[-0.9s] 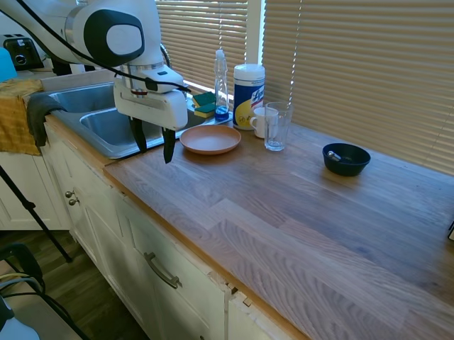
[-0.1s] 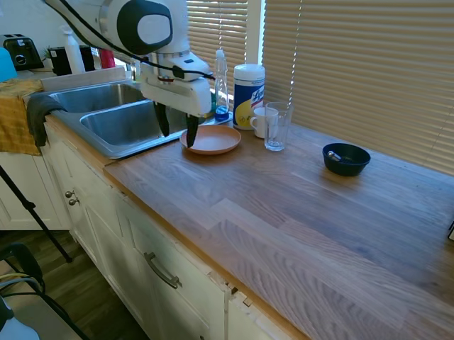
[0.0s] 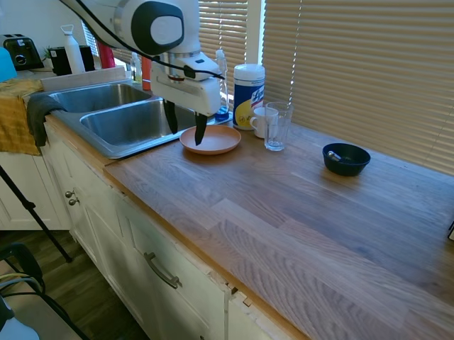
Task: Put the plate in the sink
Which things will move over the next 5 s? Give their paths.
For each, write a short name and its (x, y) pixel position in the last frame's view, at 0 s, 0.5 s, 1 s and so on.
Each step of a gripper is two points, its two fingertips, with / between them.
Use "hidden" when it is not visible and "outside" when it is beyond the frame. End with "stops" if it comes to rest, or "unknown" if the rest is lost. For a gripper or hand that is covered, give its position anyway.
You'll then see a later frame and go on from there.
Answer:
orange plate: (210, 140) (210, 140) (210, 140) (210, 140) (207, 138) (203, 135) (186, 125) (168, 114) (152, 111) (143, 122) (142, 138)
robot gripper: (175, 133)/(197, 145) (204, 136)/(225, 149) (212, 139)/(231, 154) (215, 141)/(231, 154) (218, 144)/(226, 151) (220, 143)/(222, 148) (204, 127)/(206, 131) (188, 111)/(190, 115) (172, 104)/(174, 108) (161, 113)/(163, 117) (158, 130)/(161, 133)

